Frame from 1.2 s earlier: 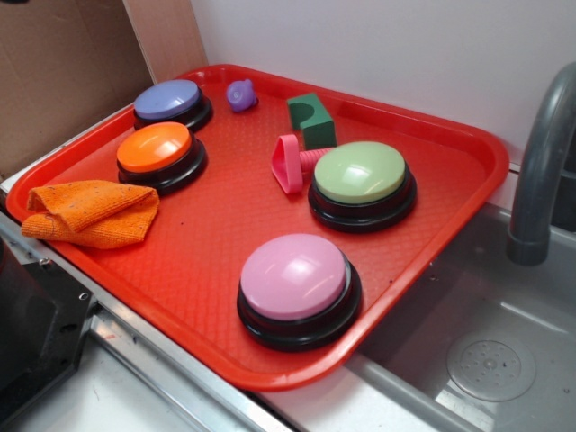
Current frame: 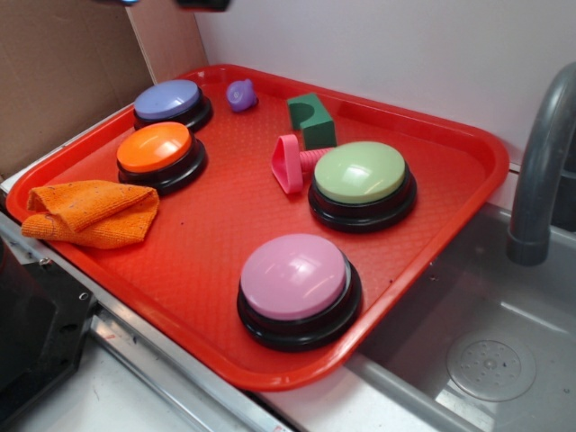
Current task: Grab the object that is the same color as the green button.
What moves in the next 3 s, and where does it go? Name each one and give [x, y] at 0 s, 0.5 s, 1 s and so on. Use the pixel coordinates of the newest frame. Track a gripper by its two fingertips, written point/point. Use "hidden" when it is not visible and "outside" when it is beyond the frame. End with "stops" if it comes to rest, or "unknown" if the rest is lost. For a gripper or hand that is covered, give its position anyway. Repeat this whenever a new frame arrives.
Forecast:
green arch block: [311, 121] [311, 121] [311, 121] [311, 121] [309, 121] [291, 98] [242, 54]
robot's right gripper: [146, 9]/[216, 11] [244, 35]/[314, 34] [278, 85]/[344, 83] [293, 125]/[355, 123] [299, 142]/[343, 139] [283, 139]/[327, 139] [236, 65]/[279, 68]

